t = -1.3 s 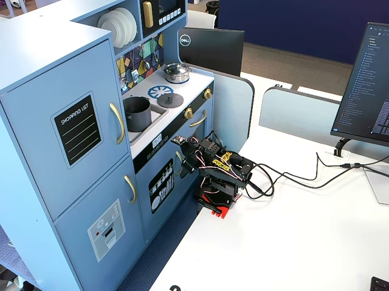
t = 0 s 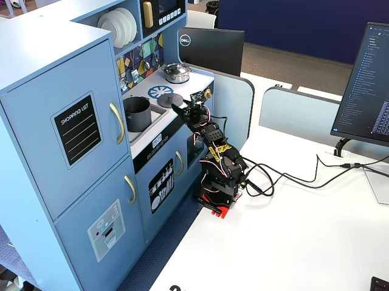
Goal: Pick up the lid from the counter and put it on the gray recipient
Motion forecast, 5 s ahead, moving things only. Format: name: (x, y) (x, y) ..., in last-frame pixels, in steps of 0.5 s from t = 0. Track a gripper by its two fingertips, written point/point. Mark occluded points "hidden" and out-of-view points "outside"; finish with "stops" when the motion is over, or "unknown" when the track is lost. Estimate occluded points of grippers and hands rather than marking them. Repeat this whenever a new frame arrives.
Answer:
gray pot lid: (170, 100) (170, 100) (170, 100) (170, 100) (169, 96) (168, 92) (167, 88) (154, 92) (142, 98) (139, 100) (136, 103)
black robot gripper: (172, 105)/(184, 100) (171, 104)/(184, 100) (167, 98)/(181, 95) (164, 97)/(175, 94) (164, 94)/(172, 92) (164, 89)/(170, 88) (164, 85)/(168, 84) (150, 90)/(154, 88) (138, 96)/(141, 93) (134, 100)/(138, 97) (130, 104)/(134, 100)

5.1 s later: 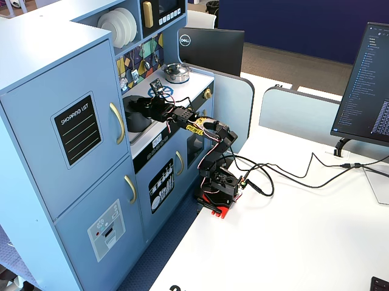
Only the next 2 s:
black robot gripper: (129, 104)/(133, 101) (125, 107)/(134, 100) (132, 111)/(145, 98) (164, 156)/(171, 150) (180, 176)/(183, 174)

